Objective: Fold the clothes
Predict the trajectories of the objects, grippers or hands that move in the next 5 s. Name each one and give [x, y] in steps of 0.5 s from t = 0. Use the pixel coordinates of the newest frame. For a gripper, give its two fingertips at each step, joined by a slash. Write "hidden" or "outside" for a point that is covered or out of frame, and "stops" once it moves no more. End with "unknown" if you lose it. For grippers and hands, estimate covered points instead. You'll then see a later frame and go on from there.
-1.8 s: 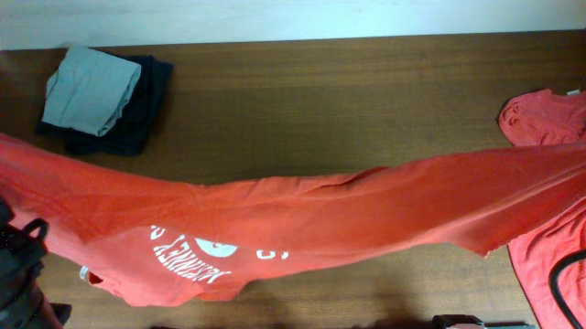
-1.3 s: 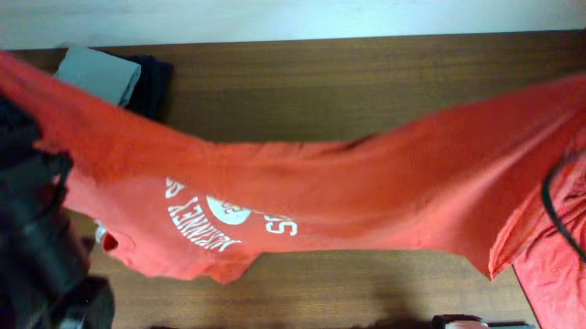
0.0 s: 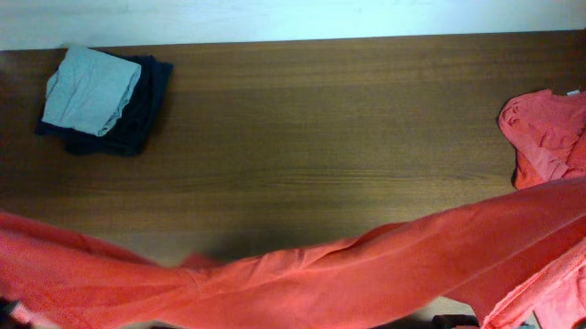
orange-red soccer T-shirt: [316, 276] [297, 214] [319, 148] [313, 143] [313, 144] [308, 149] [296, 162] [307, 206] [293, 207] [302, 281] [296, 264]
robot's left gripper: outside outside outside [216, 5]/[216, 5] [214, 9]/[214, 9] outside [85, 35]/[85, 35] [100, 104]/[100, 104] [54, 156]/[54, 156] outside [73, 147]/[73, 147]
robot's right gripper: outside [563, 74]/[563, 74] [461, 49]/[461, 49] [421, 55]/[421, 55] [420, 56]/[420, 56] [448, 37]/[448, 37] [526, 71]/[527, 70] [539, 135]/[539, 135] [577, 216]/[578, 216] [582, 226]/[583, 226] [543, 208]/[544, 208]

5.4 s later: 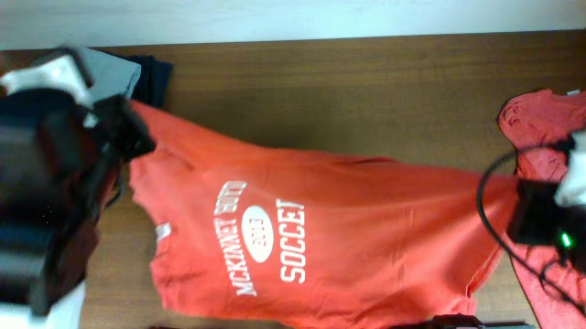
orange-red soccer T-shirt: [307, 233] [319, 212] [318, 196] [323, 186] stops
robot's left gripper: [134, 102]/[134, 102] [177, 59]/[177, 59] [207, 44]/[207, 44] [223, 45]/[223, 45] [192, 31]/[230, 22] [217, 62]/[217, 62] [229, 86]/[229, 86] [249, 89]/[249, 89] [240, 90]/[246, 94] [237, 89]/[250, 107] [240, 90]/[252, 107]
robot's right gripper: [516, 176]/[517, 176] [471, 109]/[471, 109] [449, 79]/[449, 79] [443, 74]/[444, 75] [438, 64]/[470, 66] [401, 66]/[410, 65] [370, 97]/[371, 97] [344, 114]/[344, 114] [340, 126]/[341, 126] stops

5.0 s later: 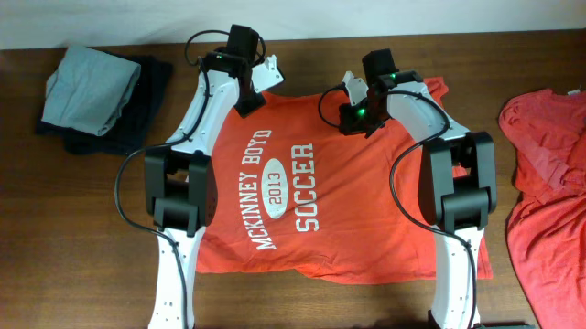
robot's left gripper: [240, 90]/[252, 107] [245, 99]/[251, 109] [250, 94]/[250, 94] [256, 59]/[257, 60] [258, 39]/[276, 57] [211, 54]/[232, 57] [209, 67]/[218, 67] [217, 74]/[217, 74] [223, 76]/[223, 76] [226, 58]/[226, 58] [240, 38]/[240, 38]

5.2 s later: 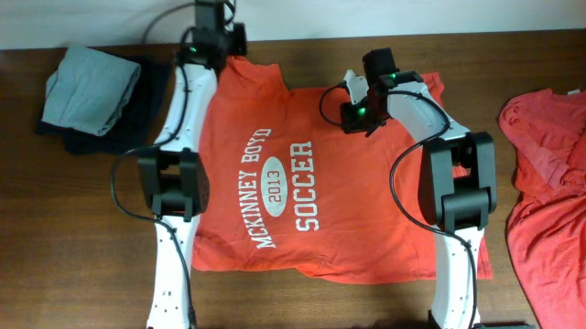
orange-red soccer T-shirt: [325, 178] [325, 178] [325, 178] [325, 178] [332, 174] [343, 168] stops
robot's left gripper: [231, 30]/[231, 30] [172, 47]/[174, 47] [132, 76]/[171, 63] [134, 76]/[173, 63] [134, 76]/[173, 63] [134, 76]/[173, 63] [134, 76]/[173, 63] [134, 76]/[173, 63] [134, 76]/[173, 63] [140, 88]/[172, 77] [144, 89]/[166, 82]
robot's right gripper: [342, 126]/[343, 126] [368, 85]/[368, 85] [427, 77]/[427, 77] [428, 92]/[429, 92] [454, 90]/[454, 90] [457, 71]/[465, 71] [475, 26]/[524, 27] [489, 21]/[542, 23] stops

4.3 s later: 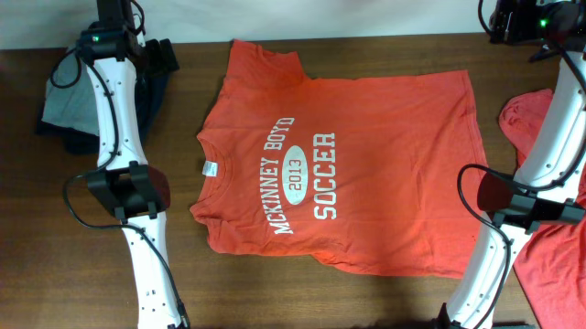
robot's left gripper: [134, 76]/[173, 62] [149, 105]/[169, 98] [120, 55]/[171, 42] [124, 147]/[182, 134] [169, 207]/[212, 194] [191, 226]/[219, 216] [200, 236]/[215, 230] [204, 240]/[213, 235] [207, 221]/[207, 221] [227, 191]/[227, 191] [222, 166]/[222, 166]

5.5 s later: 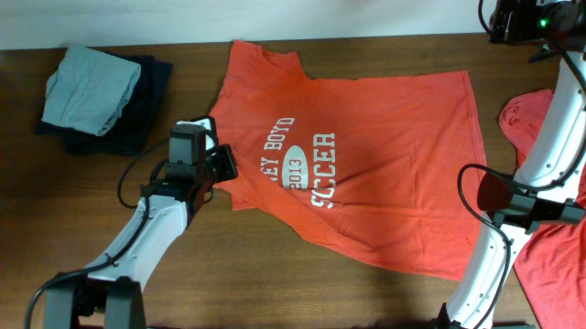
robot's left gripper: [227, 154]/[227, 154] [218, 145]/[247, 139] [225, 193]/[227, 193] [231, 196]/[231, 196] [231, 200]/[231, 200] [233, 196]/[233, 196] [234, 195]/[234, 195] [235, 194]/[235, 194] [235, 197]/[235, 197] [229, 228]/[229, 228] [221, 266]/[221, 266]

